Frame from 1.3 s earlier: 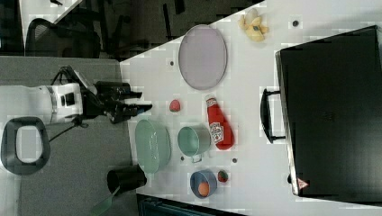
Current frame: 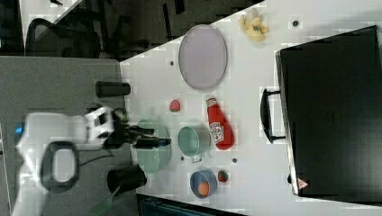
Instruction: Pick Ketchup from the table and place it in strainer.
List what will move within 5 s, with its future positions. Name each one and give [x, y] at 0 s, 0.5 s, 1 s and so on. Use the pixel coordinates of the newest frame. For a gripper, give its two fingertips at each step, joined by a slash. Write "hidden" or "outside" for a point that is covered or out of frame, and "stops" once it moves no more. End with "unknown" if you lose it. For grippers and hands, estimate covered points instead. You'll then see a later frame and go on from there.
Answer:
red ketchup bottle: [220, 125] [220, 125] [220, 125] [220, 125] [211, 125] [194, 125] [177, 126] [152, 138] [125, 150] [132, 153] [153, 150]
black two-finger gripper: [155, 131]/[171, 141] [176, 130]/[189, 137] [197, 128]/[207, 132] [214, 127]/[222, 129] [213, 128]/[220, 129] [195, 129]/[203, 131] [177, 131]/[186, 132] [151, 144]/[160, 144] [124, 158]/[133, 158] [132, 160]/[140, 160] [146, 156]/[152, 157]

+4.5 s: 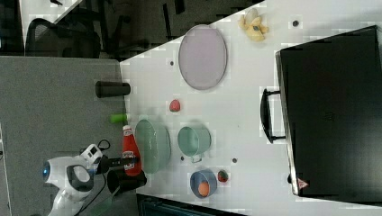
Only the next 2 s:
red ketchup bottle: [131, 153] [153, 150] stops
black two-finger gripper: [131, 160]/[139, 160] [147, 157]/[152, 157] [141, 142]/[150, 149] [136, 127]/[148, 140] [133, 119]/[147, 136]

